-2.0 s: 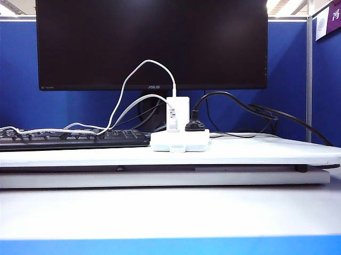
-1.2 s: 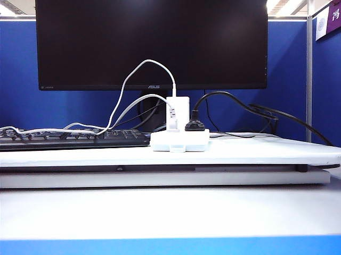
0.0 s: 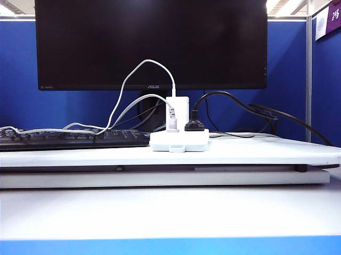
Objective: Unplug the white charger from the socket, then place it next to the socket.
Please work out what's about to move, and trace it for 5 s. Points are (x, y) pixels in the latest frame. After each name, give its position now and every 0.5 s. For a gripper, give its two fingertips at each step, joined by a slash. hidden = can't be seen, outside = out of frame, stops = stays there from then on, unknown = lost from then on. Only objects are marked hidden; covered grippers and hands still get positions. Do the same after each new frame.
robot's left gripper: outside (114, 19)/(114, 19) (128, 40)/(128, 40) (129, 39)/(129, 39) (129, 41)/(129, 41) (128, 44)/(128, 44) (129, 43)/(129, 43) (131, 40)/(131, 40) (141, 41)/(141, 41) (154, 79)/(154, 79) (157, 102)/(157, 102)
robot's right gripper: outside outside (200, 64)/(200, 64) (184, 75)/(193, 74) (176, 94)/(185, 94) (166, 97)/(175, 97) (164, 107)/(173, 106) (167, 108)/(175, 107) (170, 110)/(179, 108) stops

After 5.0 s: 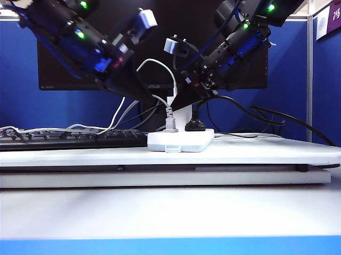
robot's left gripper: (157, 103)/(157, 103) (166, 118)/(166, 118) (171, 117)/(171, 117) (167, 119)/(167, 119) (179, 120)/(179, 120) (177, 122)/(177, 122) (174, 130)/(174, 130) stops
robot's right gripper: (172, 110)/(178, 109) (171, 109)/(177, 108) (169, 108)/(175, 107) (169, 108)/(175, 107) (170, 108)/(175, 108) (170, 108)/(175, 108) (170, 108)/(176, 108) (170, 108)/(176, 108) (169, 105)/(176, 107) (170, 103)/(177, 104) (169, 99)/(176, 100)

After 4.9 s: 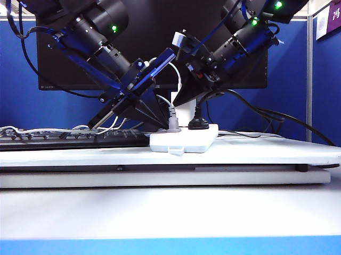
white charger: (183, 109) (183, 106) (185, 104) (184, 102) (184, 101) (185, 96) (183, 92) (180, 89) (170, 67) (167, 43) (182, 17)
white power strip: (184, 139) (185, 137) (185, 135) (186, 134) (186, 133) (187, 129) (188, 126) (189, 124) (193, 135) (195, 141) (196, 141)
robot's left gripper: (175, 132)/(175, 132) (175, 131)/(175, 131) (177, 131)/(177, 131) (177, 131)/(177, 131) (178, 130)/(178, 130) (178, 129)/(178, 129) (178, 129)/(178, 129) (181, 130)/(181, 130) (185, 135)/(185, 135) (186, 134)/(186, 134) (183, 94)/(183, 94)
robot's right gripper: (169, 99)/(176, 101) (168, 95)/(175, 97) (169, 91)/(176, 94) (169, 89)/(176, 92) (168, 88)/(175, 90) (170, 81)/(177, 85) (168, 77)/(175, 81) (164, 74)/(170, 75) (151, 31)/(157, 32) (159, 34)/(166, 34) outside

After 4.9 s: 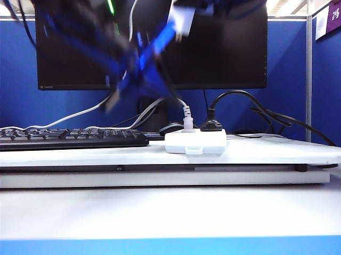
white charger: (182, 17) hidden hidden (196, 1) (167, 54) (164, 92) (164, 115) (164, 123) (166, 125) (163, 125) (162, 124)
robot's left gripper: (184, 104)/(184, 104) (164, 8)/(164, 8) outside stops
robot's right gripper: outside/(183, 4) outside outside outside (158, 43)/(166, 48) (154, 87)/(163, 93) (155, 105)/(165, 111) (155, 115)/(166, 122) (158, 102)/(179, 111) (172, 97)/(174, 98) (175, 103)/(175, 103)

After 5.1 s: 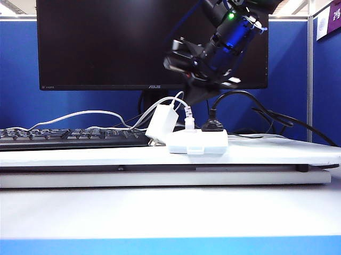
white charger: (162, 124) (162, 124) (164, 126) (169, 132) stops
robot's right gripper: (182, 107)/(182, 107) (162, 99)/(162, 99) (164, 127)/(165, 127) (168, 86)/(169, 86) outside outside outside outside outside outside outside

